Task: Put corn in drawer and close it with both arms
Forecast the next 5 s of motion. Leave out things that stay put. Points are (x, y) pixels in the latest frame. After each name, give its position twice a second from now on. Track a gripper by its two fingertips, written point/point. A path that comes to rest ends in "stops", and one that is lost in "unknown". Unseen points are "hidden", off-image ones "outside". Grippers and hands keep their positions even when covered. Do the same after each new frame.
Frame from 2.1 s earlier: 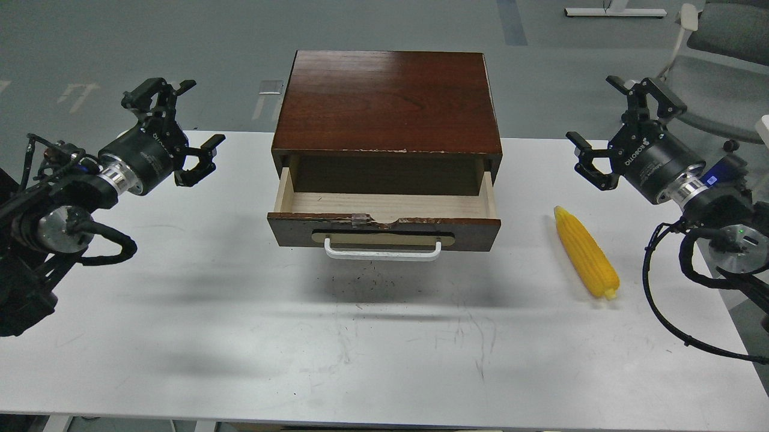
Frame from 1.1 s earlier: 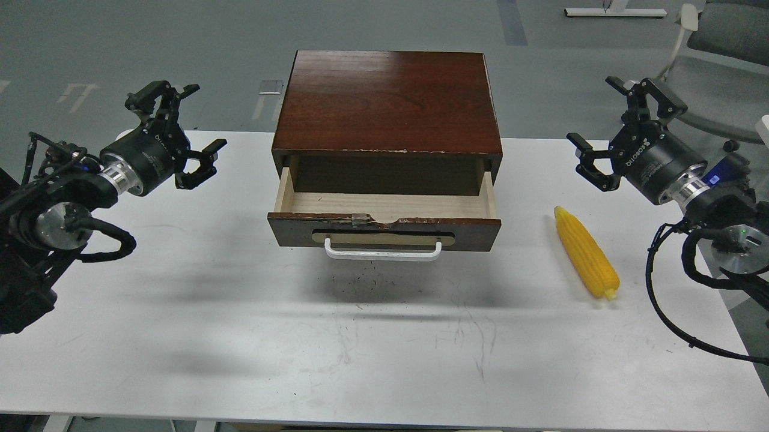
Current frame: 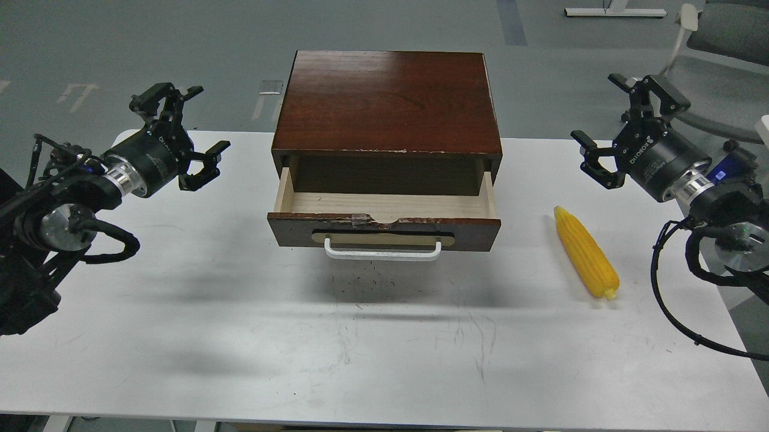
yellow corn cob: (586, 252) (586, 252) (586, 252) (586, 252) (586, 252) (585, 253) (577, 258) (554, 189) (507, 56) (392, 115) (373, 183)
robot's left gripper: (194, 84)/(221, 134) (195, 86)/(222, 135) (196, 85)/(224, 134) (196, 77)/(224, 127) (191, 77)/(220, 127) (171, 71)/(200, 122) (153, 66)/(183, 118) (152, 67)/(182, 118) (151, 65)/(181, 117) (140, 61)/(173, 112) (126, 59)/(161, 110)
robot's right gripper: (614, 78)/(578, 130) (614, 91)/(593, 141) (652, 110)/(668, 145) (618, 143)/(648, 166) (594, 218)/(638, 220) (573, 240)/(615, 238) (565, 251)/(576, 251) (570, 229)/(570, 229) (541, 12)/(541, 12) (389, 127)/(389, 127) (371, 193)/(371, 193)

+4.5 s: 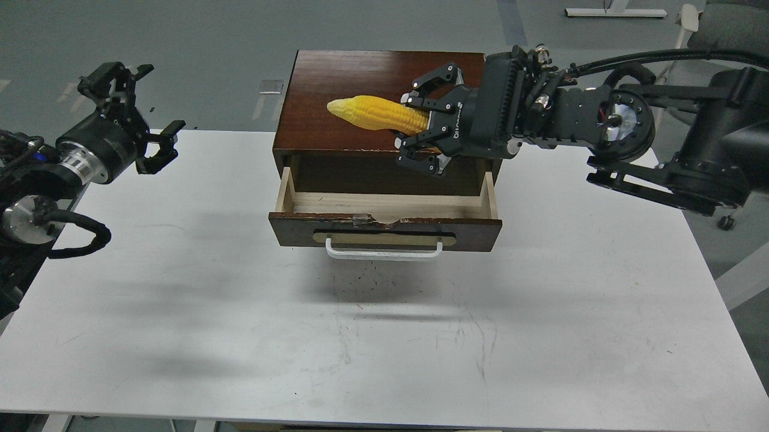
yellow corn cob: (388, 118) (372, 185) (376, 191) (383, 198) (386, 209) stops
robot's left gripper: (140, 61)/(173, 112) (126, 59)/(160, 110) (118, 59)/(152, 110) (116, 59)/(150, 110) (118, 60)/(152, 111) (118, 61)/(151, 112) (110, 19)/(132, 69) (199, 43)/(184, 58) (254, 83)/(241, 95) (254, 111)/(223, 81) (295, 221)/(295, 221)
robot's right gripper: (389, 128)/(389, 128) (371, 193)/(371, 193) (376, 206)/(378, 185) (384, 216)/(389, 160) (364, 194)/(377, 134) outside/(447, 0) (632, 20)/(596, 79) (659, 83)/(625, 132) (660, 106)/(628, 155) (668, 120)/(638, 167) (674, 134)/(644, 180)

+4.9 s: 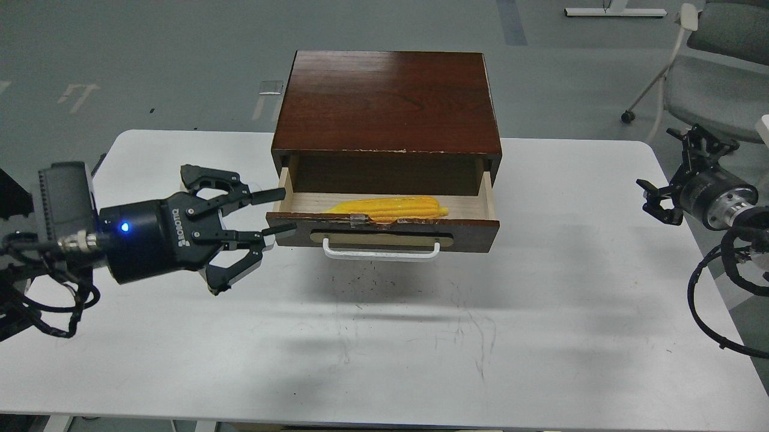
yellow corn cob: (388, 210) (388, 210) (388, 210) (388, 210) (388, 210) (388, 210) (387, 198) stops
robot's left gripper: (295, 210)/(295, 210) (340, 250)/(340, 250) (339, 255)/(339, 255) (331, 271)/(331, 271) (346, 275)/(346, 275) (348, 269)/(348, 269) (354, 248)/(354, 248) (367, 237)/(367, 237) (372, 232)/(372, 232) (368, 245)/(368, 245) (359, 242)/(359, 242)
robot's right gripper: (673, 133)/(644, 179) (662, 144)/(633, 189) (661, 151)/(634, 196) (657, 155)/(632, 199) (659, 118)/(628, 164) (627, 88)/(597, 135) (624, 97)/(595, 144) (621, 103)/(594, 150) (620, 109)/(594, 156) stops

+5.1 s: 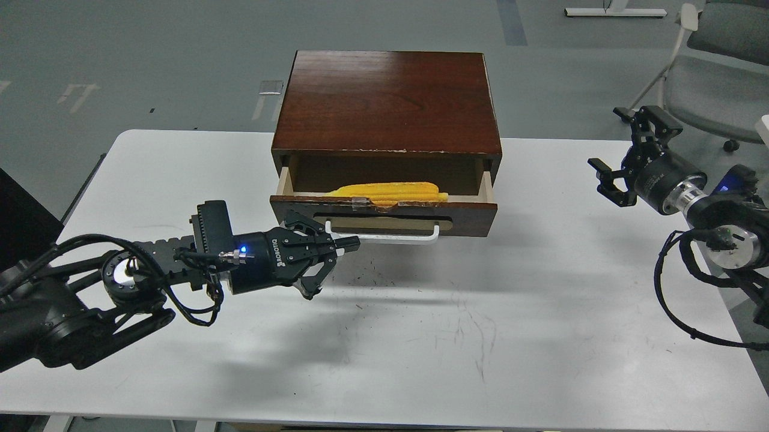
yellow corn cob: (388, 194) (388, 191) (390, 183) (381, 164) hidden hidden hidden hidden hidden hidden hidden
wooden drawer with white handle: (384, 199) (386, 196) (389, 190) (385, 179) (386, 175) (386, 174) (386, 174) (386, 174) (386, 167) stops
robot's left gripper: (355, 240)/(355, 240) (363, 239)/(363, 239) (377, 228)/(377, 228) (383, 222)/(383, 222) (391, 212)/(391, 212) (391, 208)/(391, 208) (392, 215)/(392, 215) (381, 218)/(381, 218) (383, 207)/(383, 207) (385, 199)/(385, 199) (388, 197)/(388, 197)
robot's right gripper: (619, 112)/(594, 159) (619, 119)/(594, 165) (620, 120)/(595, 166) (618, 123)/(594, 168) stops

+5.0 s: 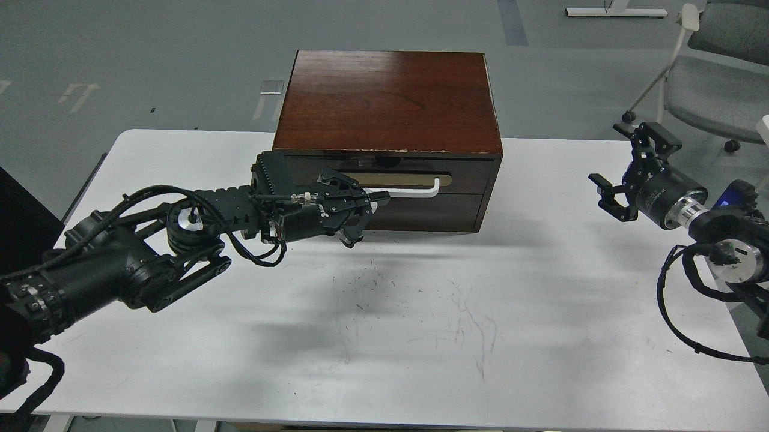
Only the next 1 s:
robot's left gripper: (389, 197)/(389, 197) (393, 180)/(379, 155) outside/(129, 35)
robot's right gripper: (619, 128)/(595, 174) (620, 128)/(596, 173) (614, 110)/(589, 157)

